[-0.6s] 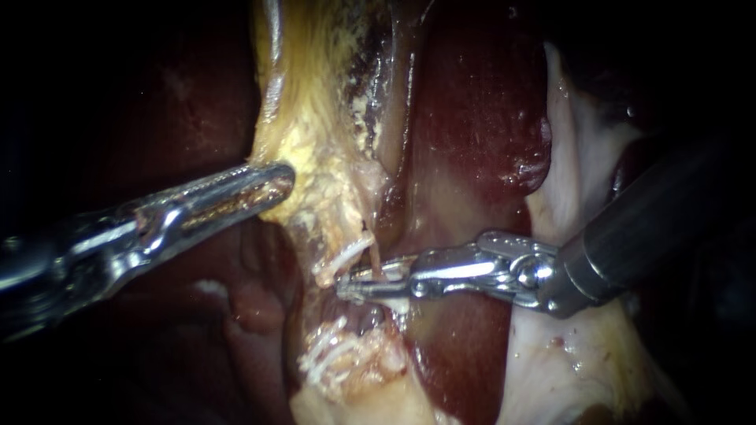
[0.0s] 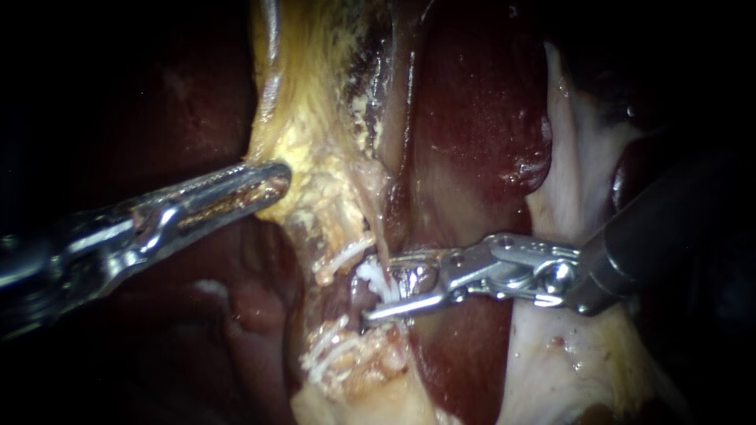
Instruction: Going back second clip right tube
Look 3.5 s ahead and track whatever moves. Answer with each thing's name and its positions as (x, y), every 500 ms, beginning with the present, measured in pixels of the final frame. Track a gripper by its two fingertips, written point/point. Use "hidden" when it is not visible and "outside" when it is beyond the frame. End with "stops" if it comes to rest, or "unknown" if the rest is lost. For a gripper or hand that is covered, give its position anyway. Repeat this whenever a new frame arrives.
white surgical clip: (379, 281) (374, 284) (368, 287) (363, 290) (370, 289) (377, 289) (384, 290) (395, 290)
yellow gallbladder tissue: (319, 123) (318, 122) (317, 122) (317, 122) (315, 121) (317, 120) (334, 118) (360, 116)
left gripper: (285, 169)/(287, 188) (284, 169)/(286, 188) (283, 169)/(285, 188) (282, 169)/(285, 188) (281, 168)/(283, 186) (283, 166)/(286, 184) (309, 161)/(311, 178) (352, 156)/(353, 174)
right gripper: (359, 262)/(364, 316) (350, 268)/(350, 324) (340, 274)/(337, 331) (331, 280)/(324, 339) (390, 240)/(394, 310) (440, 208)/(452, 286) (447, 203)/(459, 283) (450, 202)/(461, 281)

